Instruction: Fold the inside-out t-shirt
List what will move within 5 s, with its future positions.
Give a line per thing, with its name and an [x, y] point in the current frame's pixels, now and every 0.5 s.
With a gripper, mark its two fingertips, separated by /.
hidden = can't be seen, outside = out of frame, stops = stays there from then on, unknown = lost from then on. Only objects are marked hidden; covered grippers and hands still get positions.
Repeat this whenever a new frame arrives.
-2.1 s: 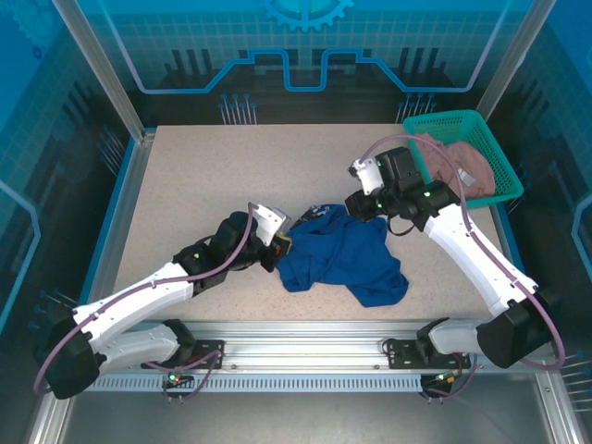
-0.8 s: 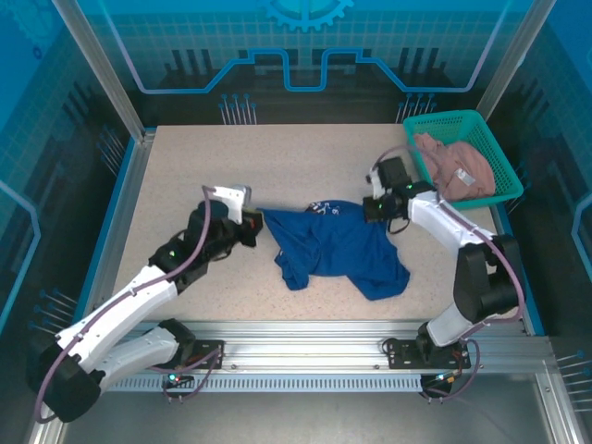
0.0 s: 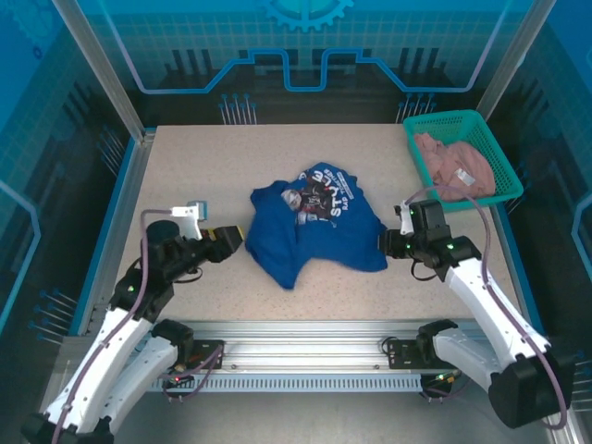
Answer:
blue printed t-shirt: [316, 223] [313, 228] [306, 206] [293, 143] [297, 204] [298, 223] [298, 226] [300, 233] [302, 236] [305, 240] [311, 247]
robot's left gripper: [227, 229]/[241, 228] [251, 193]/[271, 186] [271, 198]/[275, 197] [248, 119]/[248, 119] [245, 249]/[259, 247] [262, 245]/[280, 245] [255, 239]/[255, 239] [257, 243]/[257, 243] [265, 232]/[265, 232] [255, 235]/[255, 235] [240, 222]/[253, 221]
robot's right gripper: [383, 240]/[395, 240] [345, 180]/[364, 180] [335, 178]/[336, 178] [350, 115]/[350, 115] [357, 250]/[371, 247] [308, 238]/[325, 229] [328, 226]/[328, 226] [367, 229]/[379, 228] [302, 248]/[314, 236] [302, 221]/[302, 221] [315, 209]/[315, 209]

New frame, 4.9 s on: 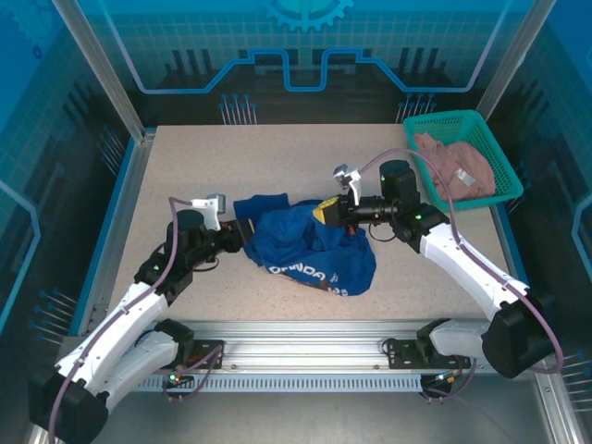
blue printed t-shirt: [310, 245] [315, 250] [317, 252] [313, 258] [313, 257] [317, 258] [319, 254] [320, 252] [320, 254] [320, 254] [318, 249]
robot's left gripper: [244, 224]/[252, 223] [275, 225]/[297, 240] [301, 216]/[301, 216] [300, 226]/[300, 226] [274, 213]/[280, 214] [256, 224]/[275, 230] [283, 226]/[288, 227] [295, 224]/[295, 225] [296, 225]/[296, 226] [294, 225]/[294, 226] [275, 216]/[277, 216]
robot's right gripper: [315, 212]/[315, 212] [312, 205]/[312, 205] [334, 202]/[346, 200] [306, 259]/[322, 243] [318, 233]/[318, 233] [312, 215]/[312, 215] [317, 214]/[317, 214] [342, 198]/[347, 197] [329, 235]/[339, 226] [320, 234]/[320, 234] [335, 214]/[335, 214]

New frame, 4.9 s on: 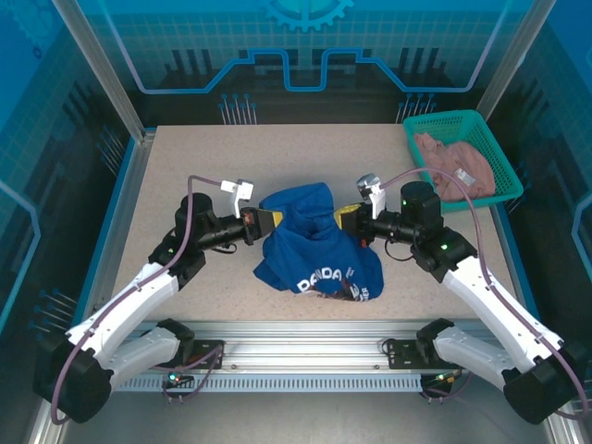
blue printed t-shirt: [318, 248] [319, 254] [319, 255] [320, 256] [317, 258] stops
robot's left gripper: [281, 215]/[281, 215] [243, 222]/[262, 224] [287, 224]/[301, 232] [291, 204]/[291, 204] [289, 207]/[289, 208] [286, 211]/[286, 211] [285, 213]/[285, 213] [280, 210]/[280, 210] [265, 214]/[265, 214] [261, 227]/[278, 233] [302, 243]/[311, 249]
robot's right gripper: [336, 214]/[337, 214] [331, 207]/[332, 207] [331, 208]/[331, 208] [352, 205]/[353, 205] [335, 230]/[344, 221] [294, 285]/[298, 269] [292, 268]/[294, 249] [305, 249]/[305, 249] [328, 225]/[328, 224] [322, 236]/[322, 235] [328, 242]/[328, 242]

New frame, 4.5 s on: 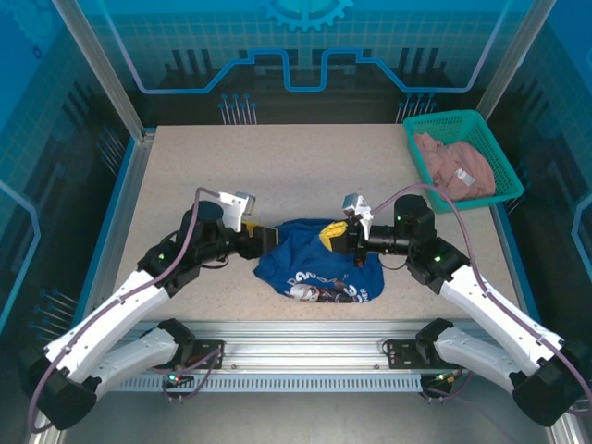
robot's left gripper: [260, 227]/[277, 233] [301, 243]/[311, 249] [301, 219]/[301, 219] [301, 221]/[301, 221] [300, 223]/[300, 223] [300, 223]/[300, 223] [293, 214]/[293, 214] [264, 216]/[278, 221] [306, 233]/[311, 237] [297, 217]/[297, 217] [282, 216]/[282, 216]
robot's right gripper: [322, 236]/[322, 235] [327, 242]/[328, 242] [344, 245]/[350, 239] [332, 251]/[339, 237] [313, 248]/[317, 236] [318, 246]/[323, 236] [333, 227]/[334, 227] [320, 225]/[320, 225] [321, 225]/[321, 225] [331, 219]/[331, 219] [334, 227]/[344, 217]

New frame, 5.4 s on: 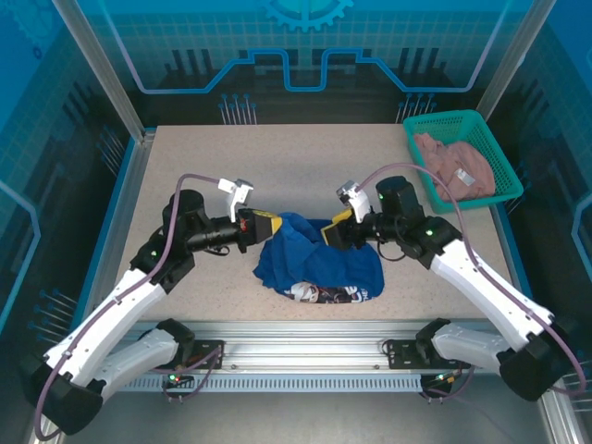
robot's left gripper: [281, 220]/[281, 220] [276, 227]/[276, 228] [272, 226]/[272, 226] [272, 227]/[272, 227] [272, 224]/[273, 224] [278, 231]/[278, 231] [277, 228]/[278, 228] [277, 229]/[277, 229] [276, 229]/[276, 229] [276, 230]/[276, 230] [278, 236]/[284, 237]
robot's right gripper: [323, 232]/[334, 221] [309, 231]/[313, 227] [328, 216]/[328, 216] [299, 242]/[304, 235] [317, 224]/[318, 222] [331, 226]/[331, 226] [315, 229]/[323, 225] [313, 219]/[324, 217] [299, 219]/[308, 221] [304, 219]/[304, 219] [314, 210]/[314, 210]

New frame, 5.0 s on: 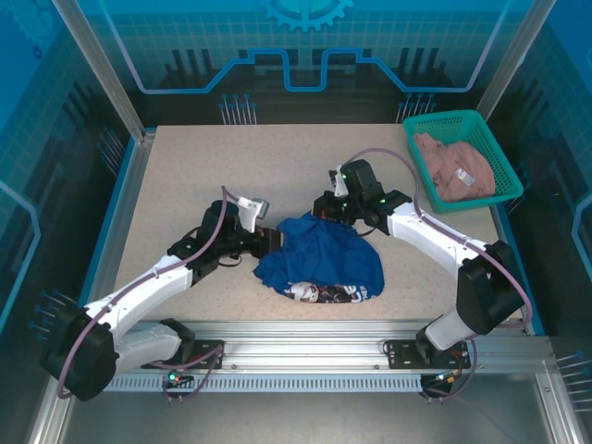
robot's left gripper: [278, 235]/[283, 237] [278, 247]/[295, 253] [280, 235]/[294, 238] [281, 240]/[293, 243] [283, 245]/[294, 247] [281, 244]/[282, 244] [272, 234]/[275, 235] [279, 240]/[283, 241] [282, 237]/[287, 238] [279, 234]/[286, 236] [279, 232]/[279, 232]
robot's right gripper: [314, 210]/[314, 210] [316, 210]/[317, 210] [316, 212]/[317, 212] [317, 212]/[317, 212] [317, 211]/[318, 211] [323, 209]/[323, 209] [324, 207]/[324, 207] [332, 215]/[332, 215] stops

